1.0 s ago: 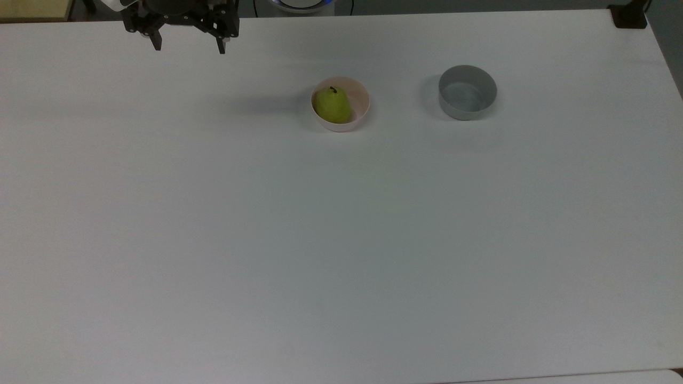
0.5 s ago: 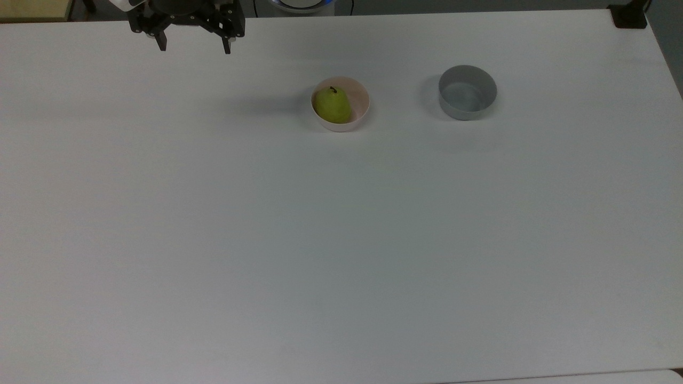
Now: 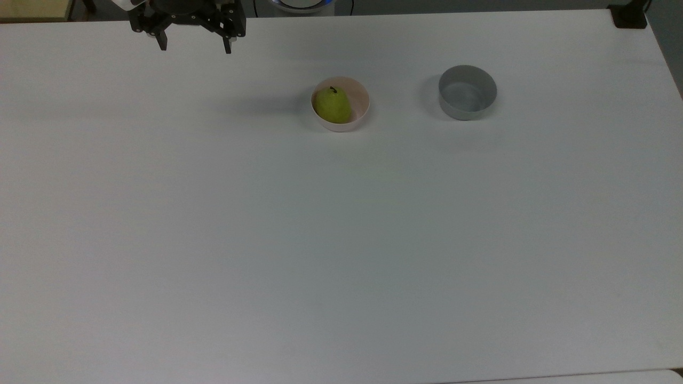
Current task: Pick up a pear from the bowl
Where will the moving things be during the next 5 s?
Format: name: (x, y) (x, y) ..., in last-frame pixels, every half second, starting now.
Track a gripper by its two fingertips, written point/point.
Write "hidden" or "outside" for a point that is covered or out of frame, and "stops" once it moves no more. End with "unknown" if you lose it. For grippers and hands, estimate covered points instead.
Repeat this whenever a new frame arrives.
green pear: (333, 106) (333, 106) (333, 106) (333, 106) (333, 106) (333, 106) (333, 106) (338, 103) (339, 102) (341, 84) (334, 79)
gripper: (169, 44)/(226, 48) (197, 52)/(254, 53) (282, 53)/(336, 45) (323, 58)/(370, 41) (330, 87)/(371, 69) (322, 105)/(360, 88) (321, 109)/(354, 93) (327, 107)/(350, 96) (327, 107)/(350, 95) (330, 90)/(354, 77) (323, 83)/(349, 71)

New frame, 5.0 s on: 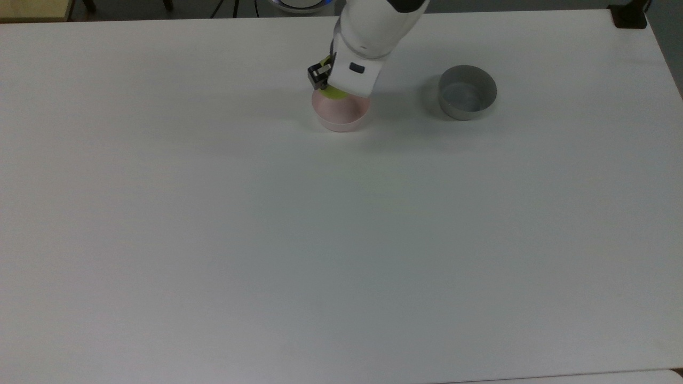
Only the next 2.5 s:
green pear: (334, 79) (257, 96) (236, 127) (234, 150) (240, 160) (238, 160)
gripper: (323, 83)/(349, 71) (238, 97)/(269, 89) (201, 123)/(233, 118) (217, 152)/(247, 149) (215, 156)/(257, 150) (200, 143)/(250, 140)

